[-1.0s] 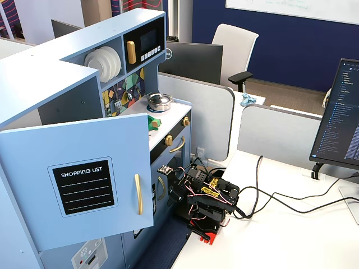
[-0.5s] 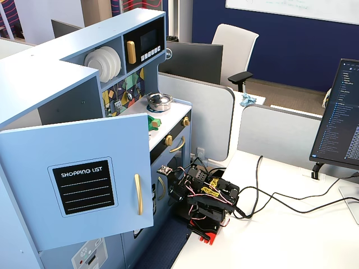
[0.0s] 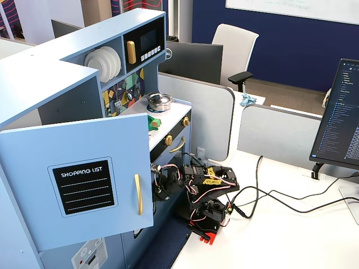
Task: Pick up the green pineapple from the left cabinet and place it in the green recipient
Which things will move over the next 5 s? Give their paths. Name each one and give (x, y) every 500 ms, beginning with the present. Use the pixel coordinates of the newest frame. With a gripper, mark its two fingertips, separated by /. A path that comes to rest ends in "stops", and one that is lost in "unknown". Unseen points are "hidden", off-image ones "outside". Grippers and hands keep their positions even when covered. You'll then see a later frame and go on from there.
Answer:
black robot gripper: (151, 207)/(150, 204) (135, 190)/(134, 186) (126, 190)/(127, 179) (119, 193)/(121, 179) (112, 194)/(114, 180) (106, 191)/(108, 179) (102, 187)/(103, 180) (117, 179)/(119, 172) (130, 152)/(132, 146) (128, 128)/(131, 123) (126, 127)/(130, 120)

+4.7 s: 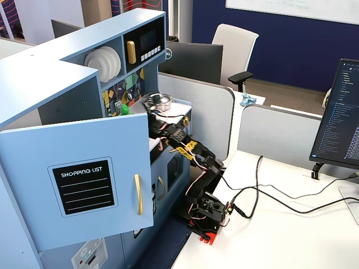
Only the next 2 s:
black robot gripper: (125, 122)/(128, 117) (127, 130)/(132, 122) (141, 152)/(144, 144) (167, 195)/(165, 192) (169, 204)/(167, 201)

